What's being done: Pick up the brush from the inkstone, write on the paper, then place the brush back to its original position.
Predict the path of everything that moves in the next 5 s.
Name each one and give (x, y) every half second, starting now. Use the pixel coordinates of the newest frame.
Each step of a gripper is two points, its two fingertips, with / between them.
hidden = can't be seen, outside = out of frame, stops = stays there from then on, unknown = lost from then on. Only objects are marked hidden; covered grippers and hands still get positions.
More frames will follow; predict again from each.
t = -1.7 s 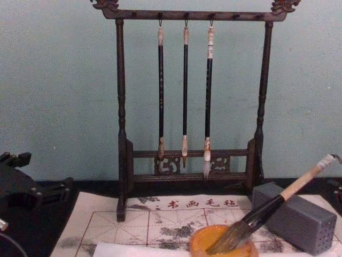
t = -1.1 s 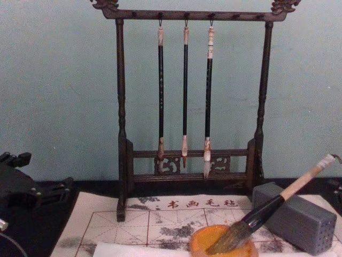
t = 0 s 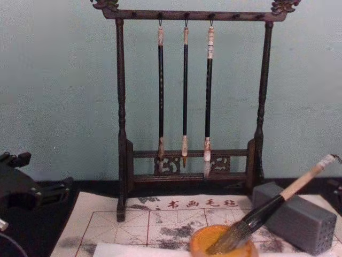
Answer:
robot's right gripper: (332, 183)/outside (332, 183)/outside (332, 183)/outside (330, 182)/outside (320, 168)/outside (311, 154)/(338, 181) (304, 150)/(329, 182) (300, 151)/(325, 184) (296, 150)/(321, 183) stops

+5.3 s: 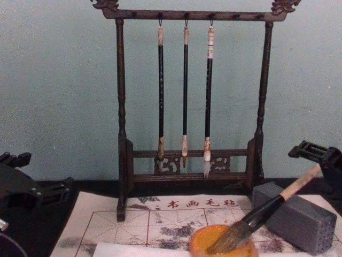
large calligraphy brush: (269, 206) (269, 206) (269, 206) (269, 206) (269, 206) (268, 205) (268, 205) (269, 198) (271, 176) (272, 155) (265, 147)
robot's right gripper: (296, 152)/(320, 185) (290, 146)/(313, 180) (289, 149)/(313, 182) (291, 150)/(314, 183) (292, 152)/(312, 181) (297, 160)/(307, 174) (301, 164)/(305, 170) (301, 157)/(306, 164) (300, 129)/(305, 135) (291, 98)/(296, 102) (273, 84)/(280, 85)

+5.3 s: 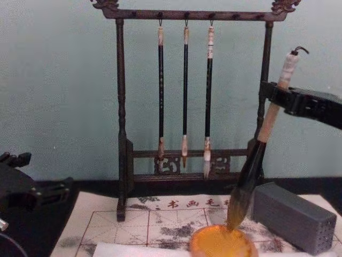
large calligraphy brush: (261, 143) (261, 153) (266, 158) (275, 158) (281, 153) (276, 164) (269, 178) (266, 193) (274, 210) (285, 226) (301, 239)
robot's right gripper: (265, 86)/(272, 86) (262, 96)/(269, 95) (265, 101)/(271, 100) (275, 100)/(282, 99) (281, 96)/(288, 95) (280, 80)/(286, 80) (262, 91)/(268, 90) (261, 126)/(265, 123) (265, 142)/(269, 139) (277, 156)/(281, 151) (296, 170)/(299, 164)

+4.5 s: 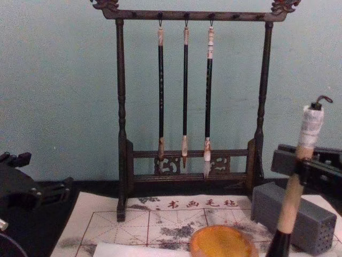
large calligraphy brush: (285, 226) (301, 239) (305, 218) (310, 197) (297, 153) (279, 125) (271, 144) (270, 170) (270, 185) (267, 192) (268, 194)
robot's right gripper: (277, 156)/(281, 151) (296, 170)/(299, 164) (310, 162)/(313, 157) (315, 134)/(317, 130) (307, 74)/(311, 74) (304, 54)/(308, 59) (297, 97)/(301, 103) (298, 126)/(302, 132) (300, 143)/(304, 149) (298, 151)/(302, 158) (299, 155)/(304, 162)

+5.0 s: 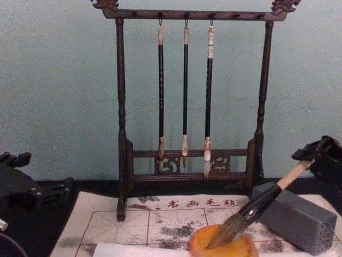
large calligraphy brush: (268, 194) (268, 194) (268, 198) (268, 204) stops
robot's right gripper: (299, 155)/(304, 162) (300, 155)/(304, 162) (298, 152)/(305, 164) (292, 144)/(309, 172) (291, 141)/(312, 175) (297, 151)/(318, 185) (317, 148)/(341, 183) (303, 164)/(339, 176) (298, 193)/(338, 184) (297, 197)/(337, 186) (297, 196)/(337, 185)

